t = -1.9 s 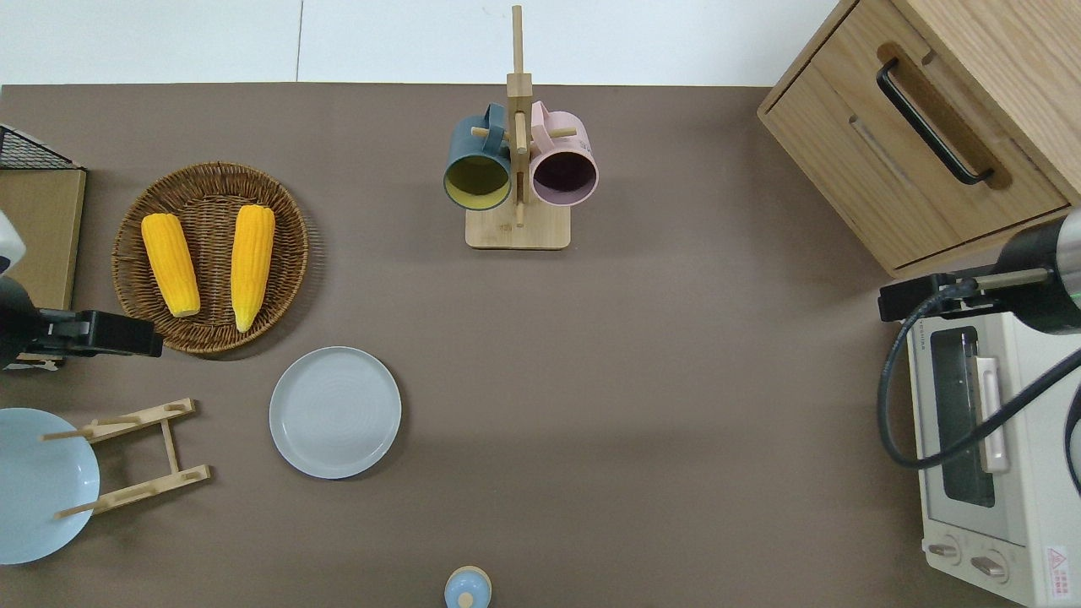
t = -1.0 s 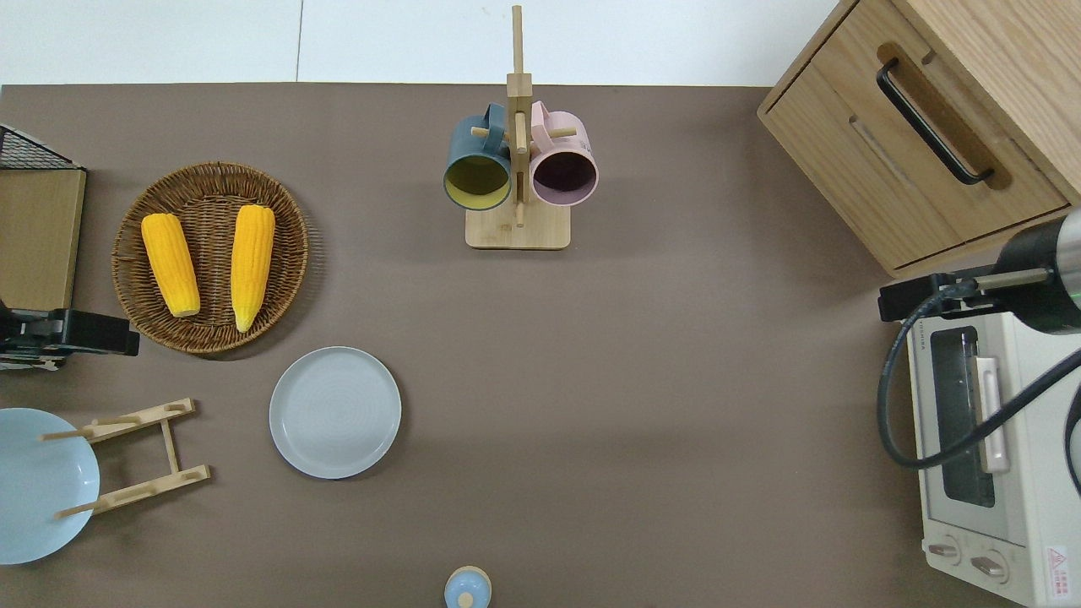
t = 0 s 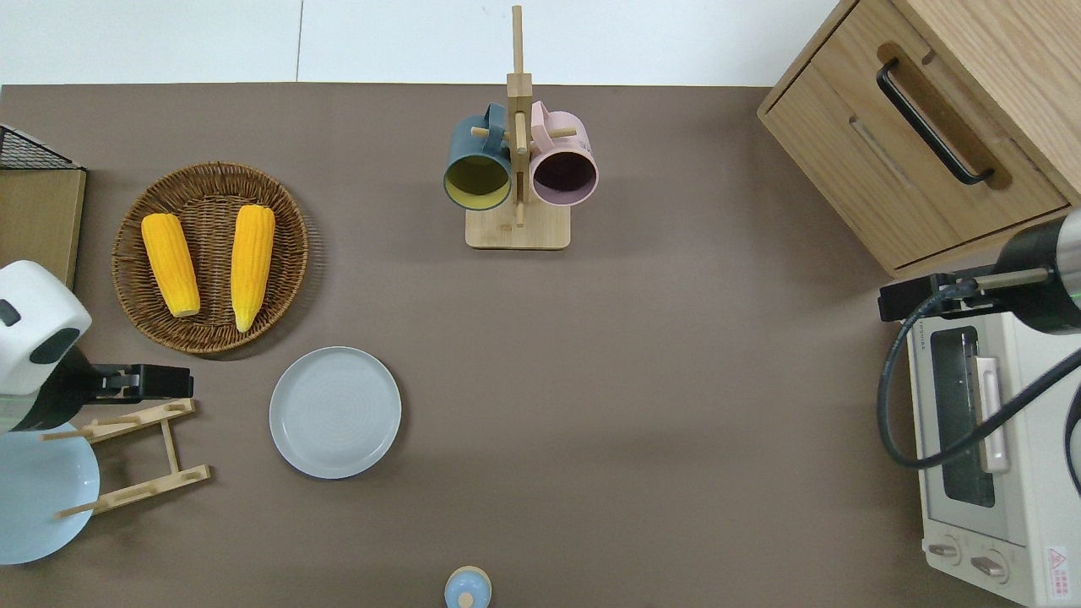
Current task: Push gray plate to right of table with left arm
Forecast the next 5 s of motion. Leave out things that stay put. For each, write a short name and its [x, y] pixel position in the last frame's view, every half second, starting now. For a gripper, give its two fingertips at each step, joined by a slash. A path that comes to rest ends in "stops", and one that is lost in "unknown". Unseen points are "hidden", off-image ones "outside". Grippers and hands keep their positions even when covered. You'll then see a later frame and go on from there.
gray plate: [334, 412] [334, 412] [334, 412] [334, 412] [335, 412] [335, 412] [336, 412] [366, 409] [405, 409] [457, 414] [515, 412]
left gripper: [193, 382]/[193, 392] [235, 386]/[235, 398] [270, 396]/[270, 407] [297, 406]/[297, 416] [307, 408]/[307, 419] [303, 408]/[303, 418] [298, 407]/[298, 417] [328, 405]/[328, 415] [370, 405]/[370, 415] [423, 410]/[423, 421] [488, 410]/[490, 421]

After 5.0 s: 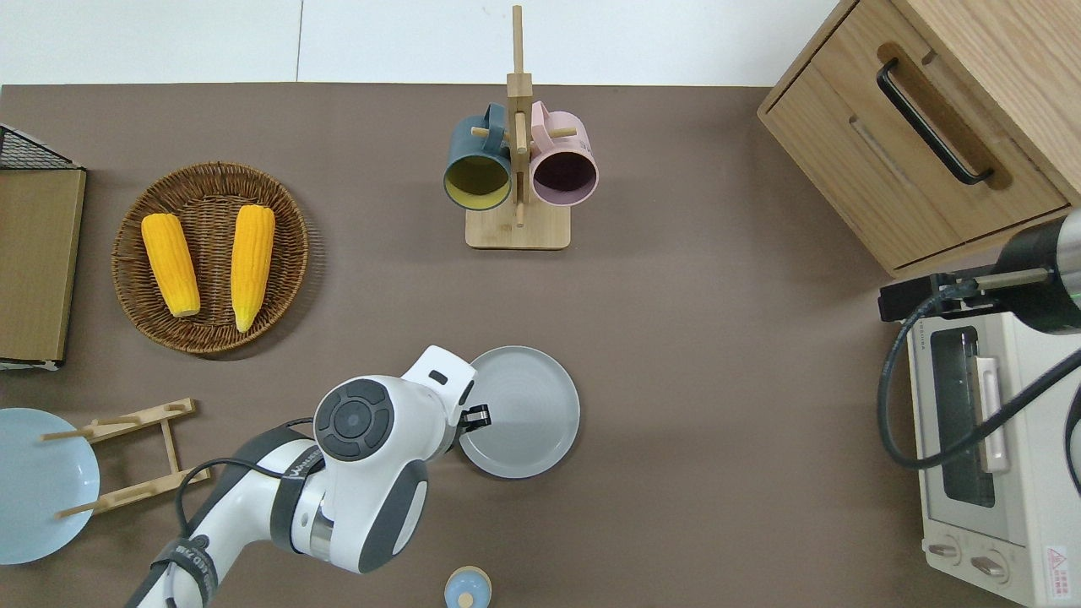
gray plate: [515, 412] [560, 412] [600, 417] [617, 416] [633, 416] stops
left gripper: [488, 410]/[490, 421] [535, 414]/[538, 424] [578, 419]/[581, 429] [595, 420]/[599, 430] [613, 422]/[616, 432] [622, 421]/[625, 431] [627, 417]/[631, 427] [602, 397]/[606, 408] [503, 362]/[506, 376] [357, 339]/[358, 355] [231, 339]/[231, 352]

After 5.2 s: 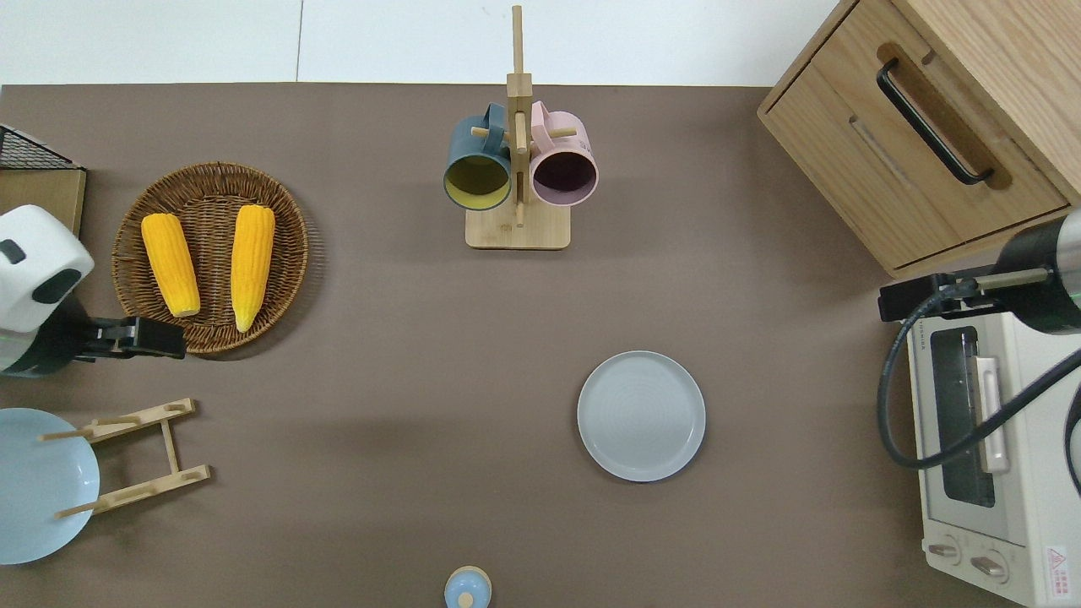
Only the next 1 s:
left gripper: [184, 341]/[184, 353] [114, 341]/[114, 353] [111, 341]/[111, 353]

